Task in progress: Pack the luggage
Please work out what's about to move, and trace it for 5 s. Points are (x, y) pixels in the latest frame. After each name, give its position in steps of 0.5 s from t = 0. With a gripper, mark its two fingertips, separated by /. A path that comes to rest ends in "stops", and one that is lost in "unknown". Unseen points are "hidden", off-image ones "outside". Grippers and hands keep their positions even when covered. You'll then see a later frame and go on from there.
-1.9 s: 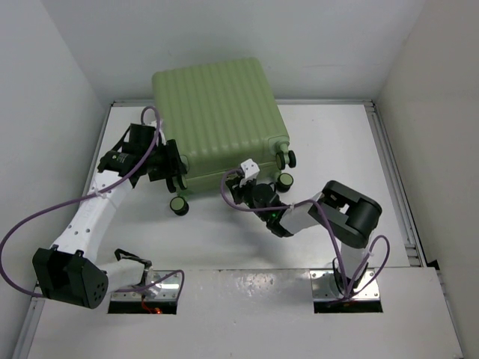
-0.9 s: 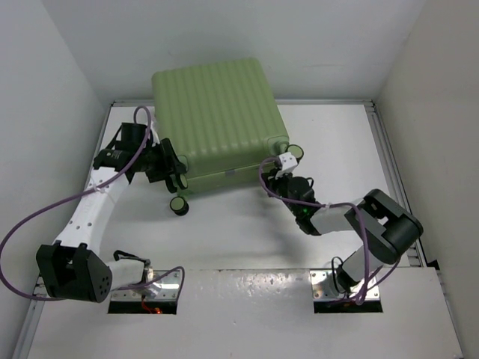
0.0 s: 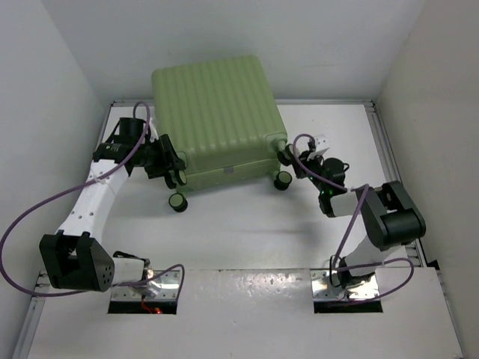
green hard-shell suitcase: (219, 125) (218, 121) (218, 115) (218, 115) (218, 115) (218, 115) (214, 116) (198, 121) (190, 123) stops
robot's left gripper: (169, 173)/(182, 168) (167, 167)/(180, 162) (165, 158)/(177, 154) (165, 157)/(178, 153) (157, 160)/(180, 155) (152, 147)/(178, 144) (130, 122)/(160, 116) (111, 131)/(137, 119) (101, 130)/(128, 125) (96, 81)/(101, 80) (131, 93)/(137, 92)
robot's right gripper: (293, 156)/(293, 156) (290, 141)/(290, 141) (283, 113)/(283, 113) (275, 90)/(275, 90) (300, 120)/(312, 118) (286, 137)/(286, 137) (273, 165)/(273, 165) (221, 198)/(221, 198) (271, 143)/(281, 140) (276, 143)/(285, 142) (277, 153)/(282, 152)

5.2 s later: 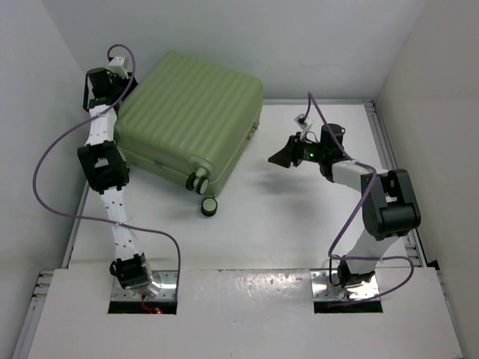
green hard-shell suitcase: (192, 123) (212, 132) (230, 141) (216, 129) (206, 115) stops
robot's left gripper: (141, 90)/(146, 91) (178, 86)/(182, 88) (164, 72)/(184, 74) (60, 63)/(94, 70) (99, 129)/(119, 139) (131, 130)/(149, 144) (132, 117)/(153, 128) (131, 125)/(154, 134) (129, 124)/(151, 133) (107, 107)/(129, 124) (135, 143)/(147, 161)
robot's right gripper: (269, 159)/(273, 156) (269, 176)/(272, 172) (253, 196)/(254, 190) (201, 196)/(203, 188) (170, 179)/(176, 163) (270, 112)/(280, 107) (278, 125)/(287, 126) (268, 105)/(277, 105) (266, 107)/(273, 106) (274, 127)/(286, 124) (265, 173)/(271, 165)

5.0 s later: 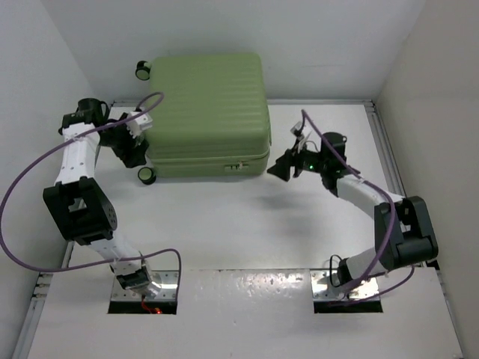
robot's left gripper: (134, 143)/(146, 161) (140, 140)/(151, 159) (140, 139)/(152, 158) (140, 139)/(152, 158) (140, 139)/(153, 158) (140, 139)/(153, 157) (139, 140)/(151, 159) (139, 139)/(149, 158) (138, 138)/(148, 158) (139, 128)/(149, 148) (139, 125)/(148, 145)
robot's right gripper: (267, 170)/(275, 162) (246, 180)/(253, 172) (242, 175)/(247, 168) (239, 170)/(245, 163) (236, 165)/(240, 160) (238, 160)/(238, 160) (245, 161)/(245, 161) (253, 159)/(253, 159) (271, 156)/(271, 156) (276, 133)/(276, 133) (275, 100)/(275, 100)

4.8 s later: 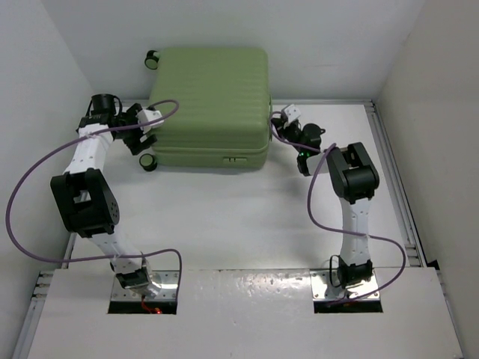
robot's left gripper: (139, 127)/(149, 147) (140, 125)/(149, 145) (138, 124)/(151, 141) (134, 125)/(156, 136) (137, 112)/(162, 124) (124, 102)/(150, 112) (125, 104)/(151, 113) (125, 100)/(151, 110) stops
robot's right gripper: (275, 118)/(275, 118) (274, 86)/(274, 86) (290, 112)/(301, 110) (276, 103)/(283, 104) (271, 107)/(278, 107) (273, 106)/(281, 105) (273, 103)/(279, 103) (276, 107)/(283, 107) (281, 106)/(287, 108) (272, 112)/(276, 112) (277, 120)/(277, 120)

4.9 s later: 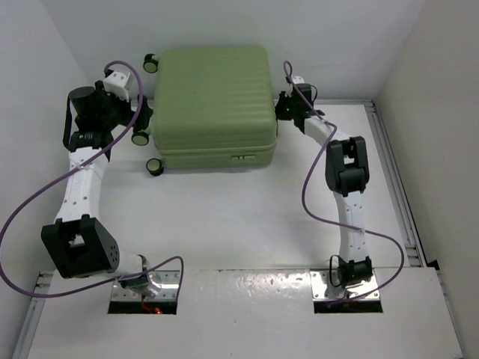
green hard-shell suitcase: (213, 107) (195, 117) (188, 122) (188, 122) (188, 122) (187, 125) (183, 135) stops
robot's left gripper: (124, 99)/(150, 109) (136, 102)/(160, 115) (236, 149)/(249, 173) (250, 150)/(265, 163) (242, 152)/(255, 161) (245, 159)/(246, 160) (227, 189)/(227, 190) (227, 189)/(228, 189) (228, 188)/(229, 188) stops
robot's right gripper: (275, 113)/(275, 113) (253, 146)/(268, 150) (291, 139)/(309, 140) (323, 150)/(331, 152) (328, 151)/(334, 153) (319, 151)/(325, 152) (272, 163)/(281, 161) (261, 159)/(272, 155) (259, 155)/(270, 152) (255, 153)/(263, 150) (260, 149)/(260, 149)

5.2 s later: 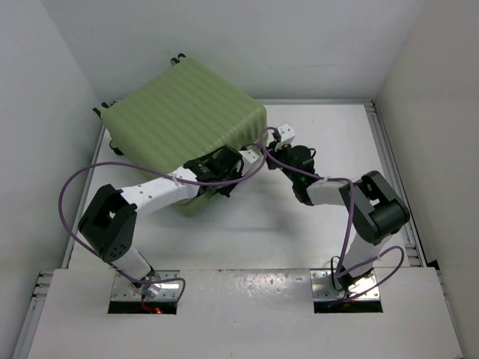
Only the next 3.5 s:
green hard-shell suitcase: (182, 134) (182, 134) (180, 135) (175, 138) (174, 144) (169, 138) (164, 128) (162, 126)
robot's left gripper: (231, 186)/(231, 186) (231, 186)/(231, 186) (230, 187)/(231, 187) (215, 197)/(215, 197) (204, 214)/(204, 215) (201, 204)/(201, 206) (196, 192)/(196, 194) (197, 193)/(198, 208)
robot's right gripper: (264, 148)/(264, 148) (262, 149)/(262, 148) (260, 146)/(260, 146) (258, 152)/(258, 152) (263, 161)/(263, 161) (251, 142)/(251, 142) (240, 125)/(240, 125) (252, 127)/(259, 123)

